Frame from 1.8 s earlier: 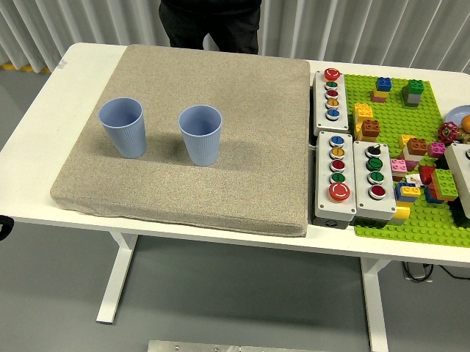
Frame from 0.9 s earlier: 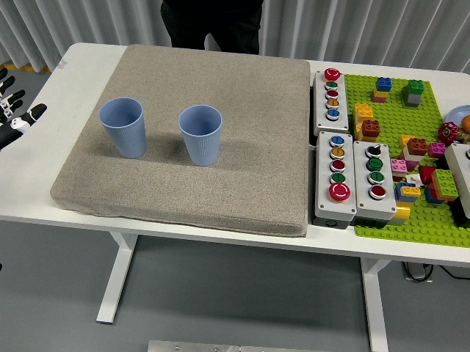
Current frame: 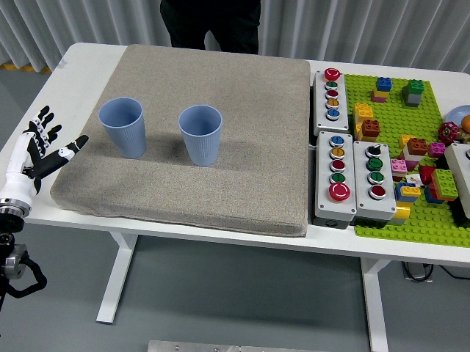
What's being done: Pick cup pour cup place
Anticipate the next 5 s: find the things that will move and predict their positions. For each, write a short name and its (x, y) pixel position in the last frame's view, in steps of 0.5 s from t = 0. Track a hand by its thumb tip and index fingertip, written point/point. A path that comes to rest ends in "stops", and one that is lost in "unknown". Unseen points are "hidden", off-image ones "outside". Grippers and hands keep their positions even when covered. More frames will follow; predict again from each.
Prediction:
white five-fingered robot hand: (87, 137)/(48, 107) (101, 147)/(65, 116) (113, 151)/(80, 116) (119, 150)/(85, 115) (122, 146)/(88, 112) (126, 143)/(93, 109) (130, 139)/(97, 105) (135, 136)/(102, 102) (140, 134)/(108, 98) (145, 134)/(115, 100) (149, 137)/(123, 107)

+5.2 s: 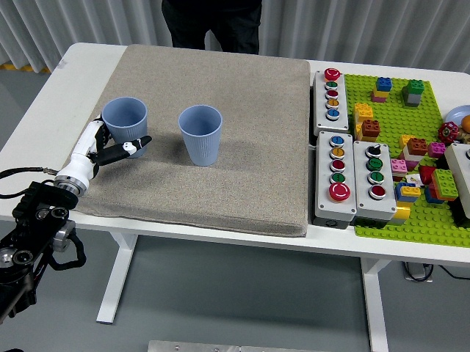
blue ribbed cup: (126, 126) (123, 128) (125, 131) (126, 111) (138, 94) (150, 96) (159, 95) (165, 95) (170, 98) stops
white five-fingered robot hand: (151, 138)/(126, 109) (145, 134)/(123, 107) (146, 132)/(123, 106) (147, 122)/(125, 90) (157, 117)/(141, 76) (167, 121)/(157, 77) (175, 122)/(168, 78) (178, 121)/(176, 76) (181, 122)/(184, 78) (181, 122)/(186, 80) (178, 119)/(186, 77)

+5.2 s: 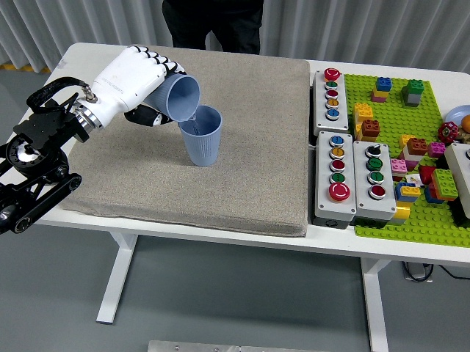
blue ribbed cup: (170, 95) (172, 92) (172, 90) (172, 89) (169, 86) (154, 68) (112, 49) (75, 82) (87, 104) (95, 116) (102, 123)
white five-fingered robot hand: (177, 117)/(187, 76) (177, 113)/(188, 73) (177, 111)/(189, 71) (176, 110)/(188, 70) (174, 108)/(185, 66) (165, 91)/(164, 45) (135, 64)/(108, 24) (98, 80)/(62, 63) (112, 106)/(77, 82) (120, 118)/(87, 95) (126, 125)/(95, 102)

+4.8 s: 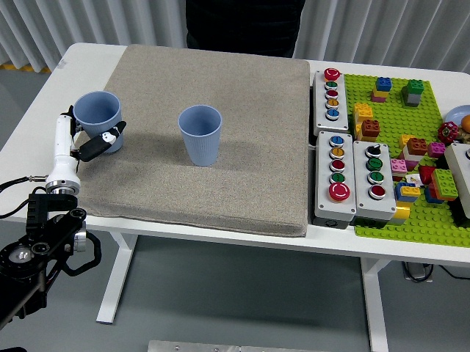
blue ribbed cup: (100, 121) (104, 126) (105, 128) (110, 131) stops
white five-fingered robot hand: (125, 123)/(93, 100) (128, 128)/(98, 105) (129, 130)/(99, 106) (133, 132)/(104, 107) (134, 128)/(100, 99) (134, 127)/(98, 94) (121, 113)/(80, 79) (97, 92)/(50, 59) outside outside outside

